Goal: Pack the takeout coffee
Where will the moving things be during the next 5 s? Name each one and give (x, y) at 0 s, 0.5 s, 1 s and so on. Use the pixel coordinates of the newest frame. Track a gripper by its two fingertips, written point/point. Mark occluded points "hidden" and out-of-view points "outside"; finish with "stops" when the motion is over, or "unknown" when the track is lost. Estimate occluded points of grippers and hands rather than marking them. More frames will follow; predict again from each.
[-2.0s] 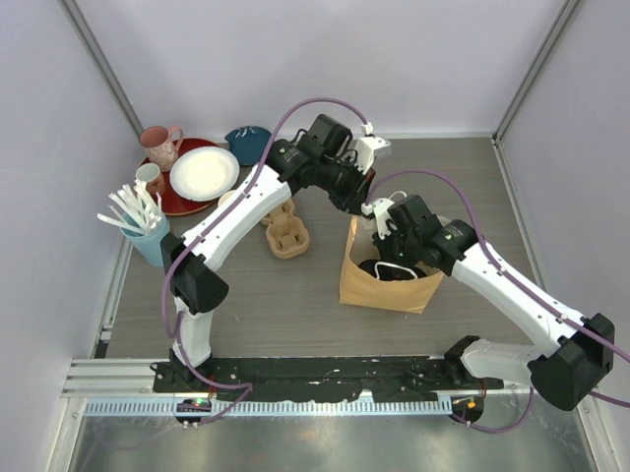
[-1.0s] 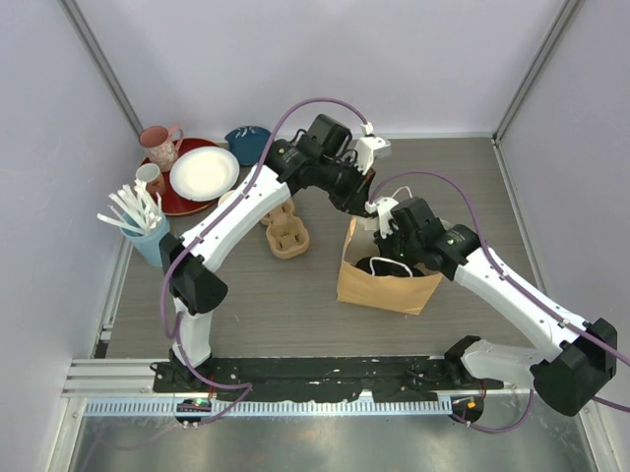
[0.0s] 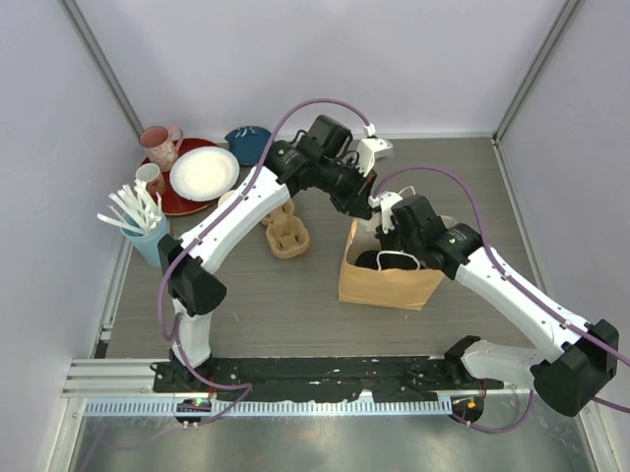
brown paper bag: (393, 262) (393, 262) (395, 262) (397, 262) (399, 263) (406, 262) (409, 259) (406, 258) (405, 258) (408, 259) (411, 261)
black-lidded coffee cup: (368, 263) (366, 264) (364, 263) (365, 263) (366, 264) (372, 266) (379, 263) (384, 261) stops
black-lidded coffee cup: (408, 270) (408, 270) (409, 271) (410, 272) (416, 276) (425, 276) (428, 273) (427, 266) (427, 265) (429, 268) (431, 272)
robot's right gripper: (386, 258)/(386, 258) (380, 261)/(394, 253) (374, 256)/(398, 242) (372, 246)/(400, 230) (372, 244)/(399, 227) (372, 247)/(399, 229) (373, 246)/(400, 228) (378, 254)/(404, 237) (384, 265)/(411, 247) stops

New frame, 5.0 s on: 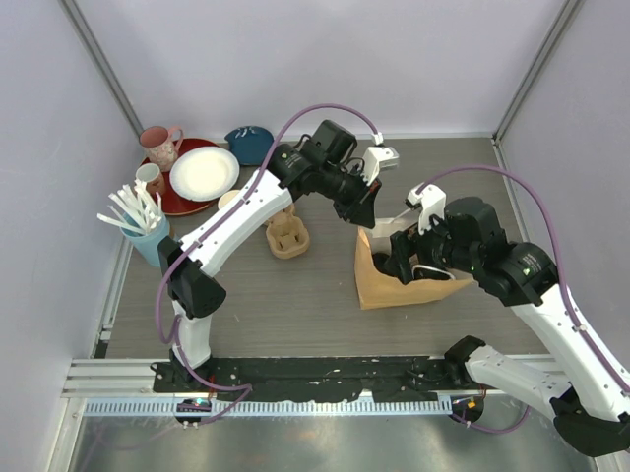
robot's left gripper: (374, 224)/(374, 225) (373, 226)/(373, 226) (372, 225)/(372, 226) (372, 225)/(372, 226) (371, 224)/(373, 226) (371, 211)/(378, 222) (363, 197)/(375, 214) (274, 152)/(292, 164) (112, 217)/(134, 212) (90, 224)/(115, 217) (92, 226)/(112, 221)
robot's right gripper: (387, 264)/(415, 245) (383, 271)/(410, 253) (394, 252)/(425, 235) (403, 231)/(435, 212) (406, 215)/(441, 198) (406, 214)/(441, 198) (395, 208)/(429, 192) (352, 190)/(380, 172) (320, 194)/(342, 177) (299, 188)/(319, 173) (297, 187)/(316, 173)

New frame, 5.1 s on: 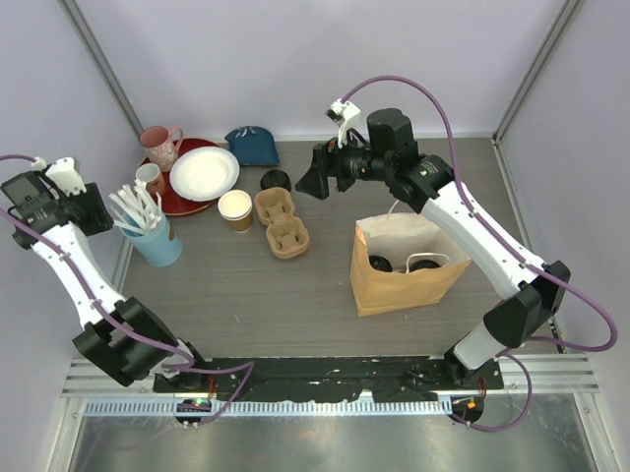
white wrapped straw: (133, 217) (133, 217) (133, 219) (133, 221) (130, 218) (130, 217) (132, 222) (132, 221) (131, 219) (108, 150) (158, 102)
robot's left gripper: (93, 225)/(111, 220) (106, 210)/(120, 205) (114, 206)/(123, 203) (115, 203)/(115, 203) (104, 190)/(105, 190) (113, 192)/(118, 192) (106, 207)/(122, 205) (104, 214)/(116, 212) (111, 214)/(111, 214) (88, 160)/(88, 160) (126, 103)/(127, 103)
robot's right gripper: (297, 187)/(316, 173) (297, 187)/(316, 173) (298, 189)/(318, 174) (300, 189)/(321, 174) (302, 190)/(323, 174) (305, 191)/(325, 174) (305, 192)/(325, 175) (306, 193)/(326, 176) (307, 195)/(327, 178) (308, 192)/(328, 174) (302, 180)/(318, 153)

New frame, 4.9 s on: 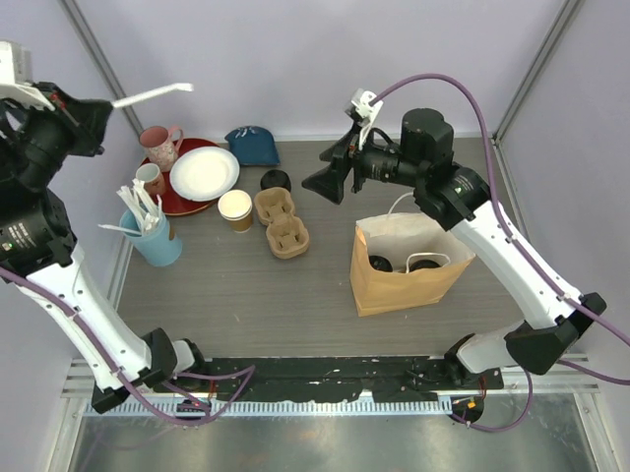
white wrapped straw: (147, 95) (257, 164) (287, 187) (336, 194) (380, 220) (377, 251) stops
white wrapped straw: (126, 230) (126, 230) (126, 230) (126, 230) (126, 230) (126, 230) (126, 230) (126, 230) (126, 230) (125, 230) (115, 203)
robot's left gripper: (111, 101)/(112, 101) (252, 157)/(252, 157) (256, 163)/(256, 163) (208, 141)/(246, 160) (195, 154)/(234, 168) (188, 153)/(227, 165) (134, 178)/(160, 178) (92, 216)/(120, 207) (91, 229)/(117, 218) (108, 221)/(109, 220) (90, 183)/(91, 182)
robot's right gripper: (303, 182)/(319, 157) (250, 187)/(266, 147) (266, 177)/(266, 177) (309, 171)/(309, 170) (365, 201)/(365, 201) (364, 216)/(383, 193) (347, 210)/(363, 185) (333, 207)/(349, 183) (329, 208)/(344, 183) (332, 214)/(345, 187) (334, 217)/(346, 190)

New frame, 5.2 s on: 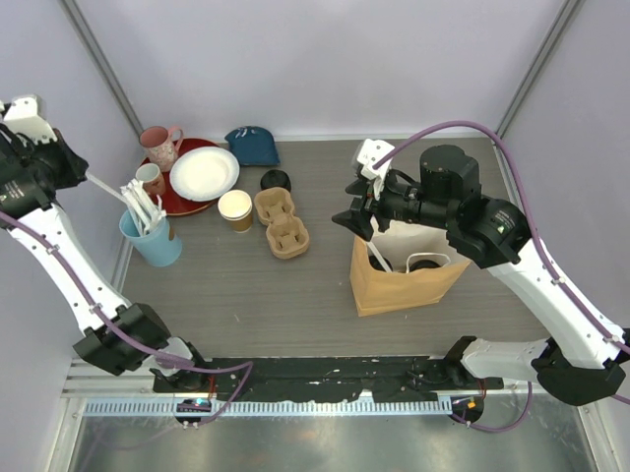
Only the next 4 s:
white wrapped straw: (111, 191) (143, 147) (247, 179) (274, 197) (334, 199) (398, 233) (387, 258) stops
robot's left gripper: (84, 162)/(85, 162) (125, 126)/(126, 126) (234, 150)/(235, 150) (248, 158)/(248, 158) (220, 150)/(251, 160) (221, 161)/(252, 169) (214, 162)/(247, 170) (186, 205)/(225, 209) (181, 254)/(218, 258)
robot's right gripper: (333, 217)/(345, 190) (325, 210)/(338, 184) (261, 196)/(275, 169) (253, 188)/(253, 188) (331, 196)/(331, 195) (376, 232)/(387, 213) (383, 160)/(409, 141) (499, 165)/(523, 176) (482, 233)/(502, 245)

